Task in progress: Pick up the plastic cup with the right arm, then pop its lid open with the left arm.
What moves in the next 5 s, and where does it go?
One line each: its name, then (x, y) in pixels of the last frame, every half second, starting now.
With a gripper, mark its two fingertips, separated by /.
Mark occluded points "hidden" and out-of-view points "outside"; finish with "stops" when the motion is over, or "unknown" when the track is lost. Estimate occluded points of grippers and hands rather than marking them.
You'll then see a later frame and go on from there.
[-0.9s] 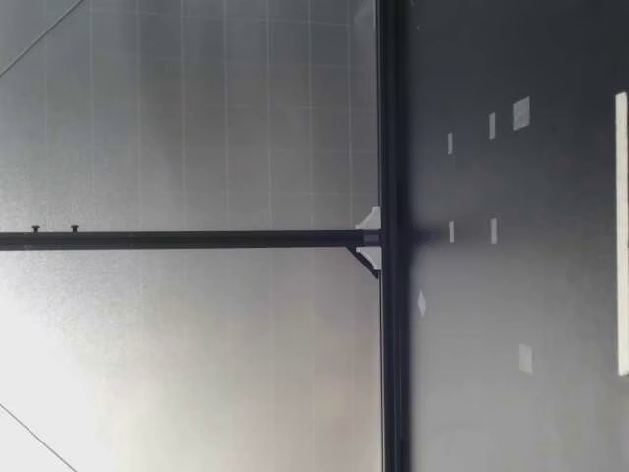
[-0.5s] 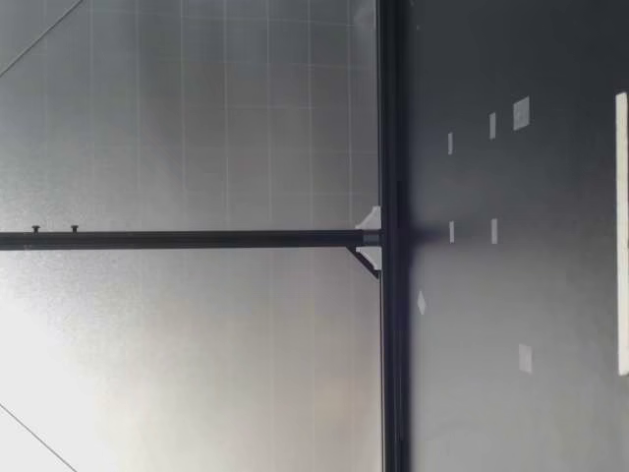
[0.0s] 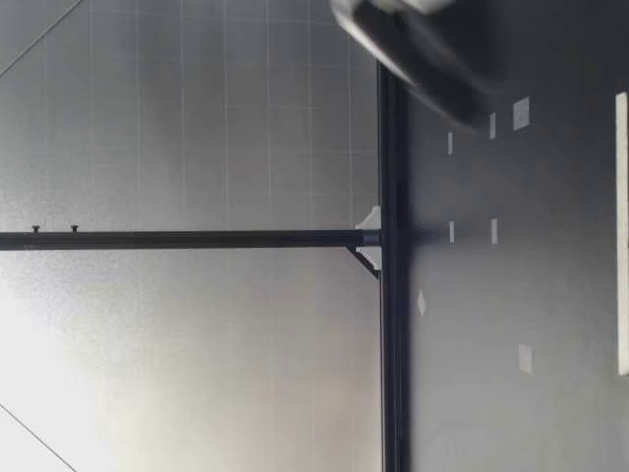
translucent plastic cup with lid: hidden hidden hidden hidden hidden hidden hidden hidden (450, 374) (321, 326) (188, 282)
right gripper: (499, 87)/(478, 126) outside outside outside outside outside outside outside (501, 388)/(474, 368) (359, 347)/(349, 330) (211, 308)/(220, 295)
left gripper: outside outside outside outside outside outside outside outside (343, 402)/(353, 404) (238, 395)/(251, 395) (135, 390)/(150, 388)

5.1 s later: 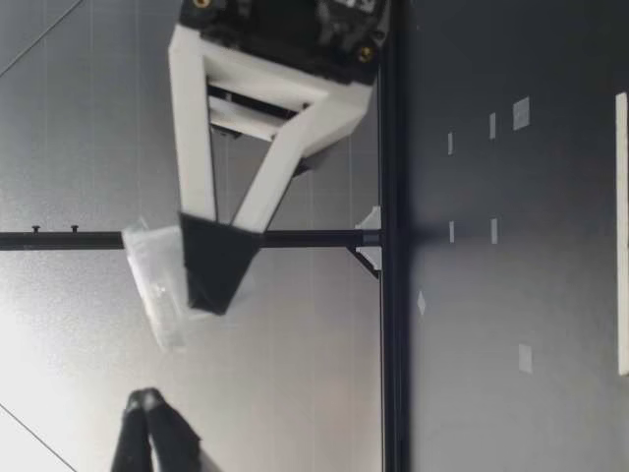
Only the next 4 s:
translucent plastic cup with lid: (183, 284) (204, 317) (265, 309) (323, 279) (288, 267) (230, 260) (220, 259) stops
right gripper: (206, 311)/(215, 297) (229, 347)/(234, 329) (304, 346)/(295, 328) (366, 308)/(350, 296) (324, 297)/(323, 288) (255, 293)/(277, 287) (244, 292)/(269, 288) stops
left gripper: (137, 392)/(151, 390) (107, 392)/(257, 370) (95, 389)/(251, 367) (93, 408)/(238, 373) (150, 410)/(243, 369) (222, 408)/(252, 363) (236, 408)/(254, 362) stops

